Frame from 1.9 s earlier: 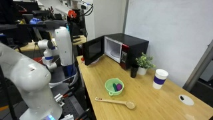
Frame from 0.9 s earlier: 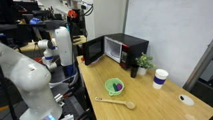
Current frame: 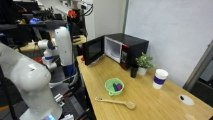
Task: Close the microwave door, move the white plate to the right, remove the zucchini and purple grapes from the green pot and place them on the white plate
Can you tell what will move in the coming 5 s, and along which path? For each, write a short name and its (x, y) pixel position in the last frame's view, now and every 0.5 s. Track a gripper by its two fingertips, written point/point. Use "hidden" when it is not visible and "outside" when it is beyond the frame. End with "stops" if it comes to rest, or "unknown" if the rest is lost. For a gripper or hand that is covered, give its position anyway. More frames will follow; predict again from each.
gripper: (81, 32)/(73, 28) (81, 32)/(73, 28) (81, 32)/(73, 28) (81, 32)/(73, 28) (82, 33)/(74, 29) (86, 36)/(78, 33) (85, 33)/(78, 30) (84, 34)/(77, 31) (82, 36)/(75, 34) (83, 40)/(76, 38) (84, 42)/(77, 41)

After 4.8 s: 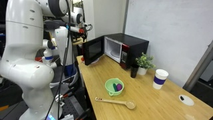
red and black microwave door: (94, 50) (94, 50) (94, 50) (95, 50) (96, 51) (99, 51) (103, 51) (106, 51) (109, 51) stops
gripper: (84, 42)/(77, 40) (84, 44)/(78, 43) (86, 46)/(79, 45) (87, 48)/(80, 47) (90, 48)/(83, 48) (94, 49)/(88, 50) (101, 49)/(94, 51) (106, 50)/(99, 52) (110, 49)/(104, 51) (110, 49)/(104, 51) (104, 45)/(98, 46)

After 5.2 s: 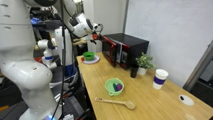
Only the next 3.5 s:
gripper: (102, 42)/(96, 44) (100, 46)/(95, 47) (99, 50)/(95, 49) (100, 51)/(98, 49) (103, 52)/(100, 49) (106, 51)/(103, 48) stops

